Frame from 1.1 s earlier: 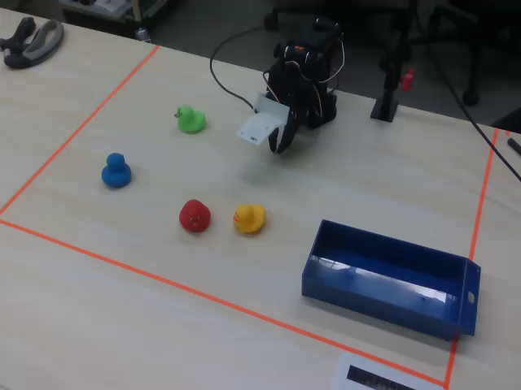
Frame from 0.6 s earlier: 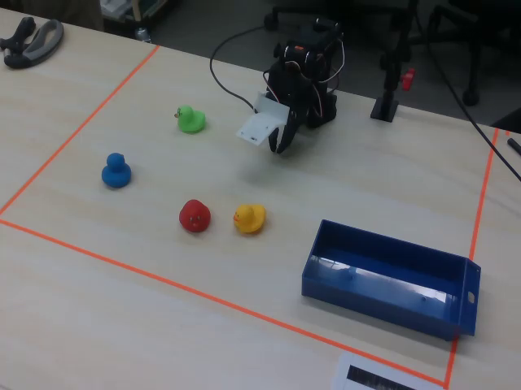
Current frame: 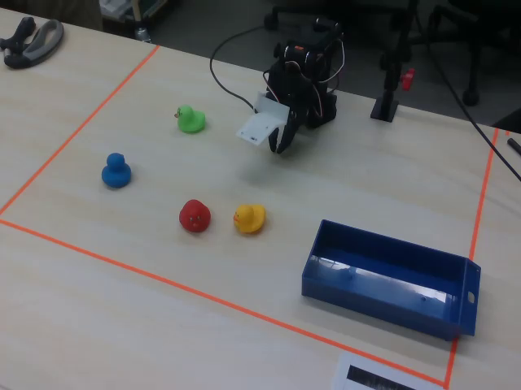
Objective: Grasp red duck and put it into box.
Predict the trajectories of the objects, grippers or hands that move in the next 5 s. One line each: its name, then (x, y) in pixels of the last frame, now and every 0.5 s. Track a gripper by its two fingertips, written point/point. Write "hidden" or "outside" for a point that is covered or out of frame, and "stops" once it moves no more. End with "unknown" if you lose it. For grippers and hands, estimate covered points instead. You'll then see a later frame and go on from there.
gripper: (275, 154)/(276, 154) (275, 154)/(276, 154) (275, 154)/(276, 154) (275, 154)/(276, 154) (275, 154)/(276, 154) (275, 154)/(276, 154) (257, 137)/(273, 144) (208, 158)/(232, 174) (176, 187)/(198, 206) (172, 202)/(194, 221) (180, 209)/(202, 228)

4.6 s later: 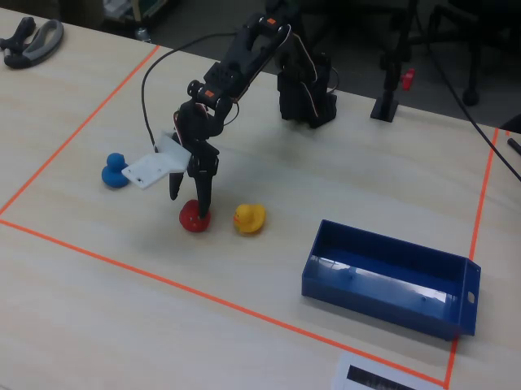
red rubber duck: (195, 216) (195, 216) (237, 197) (289, 174) (321, 189) (348, 214) (376, 239) (371, 257) (366, 263) stops
gripper: (173, 203)/(195, 222) (183, 211)/(205, 230) (182, 215)/(187, 220) (260, 179)/(267, 181) (344, 177)/(350, 176) (373, 231)/(379, 231) (378, 249)/(388, 249) (359, 224)/(386, 225) (293, 147)/(293, 147) (289, 139)/(289, 139) (285, 158)/(285, 158)

